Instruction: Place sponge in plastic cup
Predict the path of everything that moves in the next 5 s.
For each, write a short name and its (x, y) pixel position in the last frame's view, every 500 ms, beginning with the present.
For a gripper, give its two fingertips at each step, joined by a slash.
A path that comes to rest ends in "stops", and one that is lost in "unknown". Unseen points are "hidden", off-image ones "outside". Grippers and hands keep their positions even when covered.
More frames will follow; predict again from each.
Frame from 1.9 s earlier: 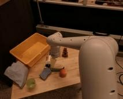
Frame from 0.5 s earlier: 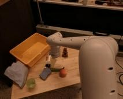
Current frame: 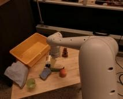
robot's right gripper: (52, 66)/(58, 57) (51, 70)/(53, 58) (50, 73)/(48, 60) (50, 73)/(48, 60) (50, 73)/(48, 60) (50, 73)/(48, 60) (50, 73)/(48, 60) (50, 73)/(48, 60) (51, 72)/(49, 59) (55, 68)/(58, 55) (55, 66)/(59, 55)

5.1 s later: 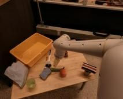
robot's right gripper: (54, 65)/(60, 55) (55, 63)/(63, 55) (51, 63)/(62, 58) (42, 63)/(54, 60) (41, 63)/(54, 62) (40, 66)/(53, 68) (40, 66)/(53, 69) (40, 67)/(53, 69) (44, 67)/(56, 72) (44, 67)/(55, 72) (42, 69)/(54, 73)

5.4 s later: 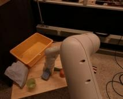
blue sponge: (46, 74) (46, 75) (41, 74) (34, 73) (37, 70) (40, 68) (37, 70) (34, 73) (40, 72) (37, 75) (33, 76)
robot's right gripper: (43, 71)/(51, 73) (46, 72)/(47, 72) (43, 72)/(43, 72) (35, 73)/(35, 73) (40, 69)/(40, 69) (44, 65)/(45, 66) (39, 71)/(40, 71) (37, 73)/(38, 73) (43, 70)/(43, 70) (39, 73)/(40, 73) (36, 75)/(37, 75)

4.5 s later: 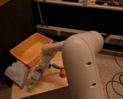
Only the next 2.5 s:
blue sponge: (37, 75) (33, 76) (31, 77) (29, 78) (29, 78) (29, 79)
robot's right gripper: (39, 73)/(40, 73) (36, 75)/(37, 75) (34, 76)/(35, 76) (32, 77)/(33, 77) (30, 78)/(35, 79) (25, 77)/(39, 79)

